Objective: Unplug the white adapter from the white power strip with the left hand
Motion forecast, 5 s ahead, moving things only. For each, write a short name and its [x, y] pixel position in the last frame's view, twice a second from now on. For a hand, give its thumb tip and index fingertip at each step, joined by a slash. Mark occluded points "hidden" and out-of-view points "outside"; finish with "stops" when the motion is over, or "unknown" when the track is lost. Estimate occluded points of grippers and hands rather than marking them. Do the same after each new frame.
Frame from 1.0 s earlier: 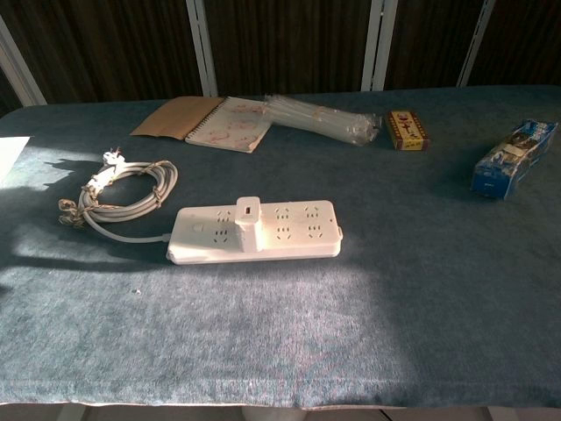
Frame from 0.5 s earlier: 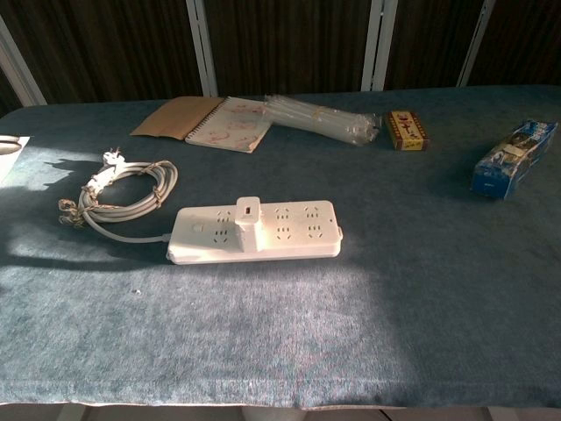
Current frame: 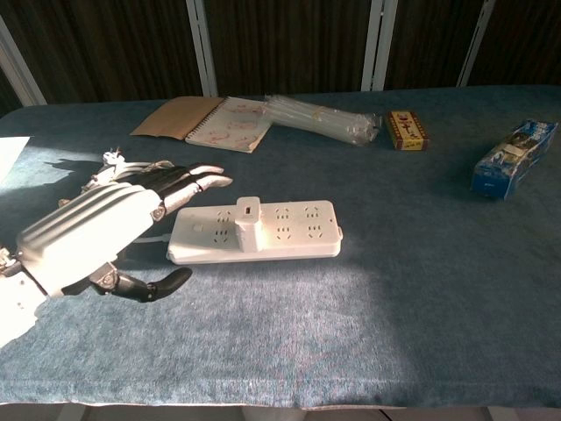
white adapter: [249, 225] [249, 225] [249, 225] [250, 225] [253, 225] [261, 228] [264, 228] [261, 225] [256, 210] [223, 178] [59, 215]
white power strip: [255, 232] [255, 232] [255, 232] [256, 232] [259, 233] [267, 237] [271, 238] [267, 239] stops
left robot hand: [189, 271]/[231, 181] [253, 263]/[288, 184] [257, 261]/[283, 188] [262, 255]/[282, 200] [268, 252]/[283, 212] [277, 255]/[290, 220] [280, 255]/[292, 219] [277, 252]/[288, 216] [272, 237]/[282, 202] [240, 205]/[252, 167] [80, 238]/[94, 193]
right robot hand: outside outside outside outside outside [512, 228]/[435, 191] [410, 253]/[344, 229] [378, 267]/[316, 243] [379, 266]/[318, 242] [389, 247]/[329, 218] [486, 167]/[425, 98]

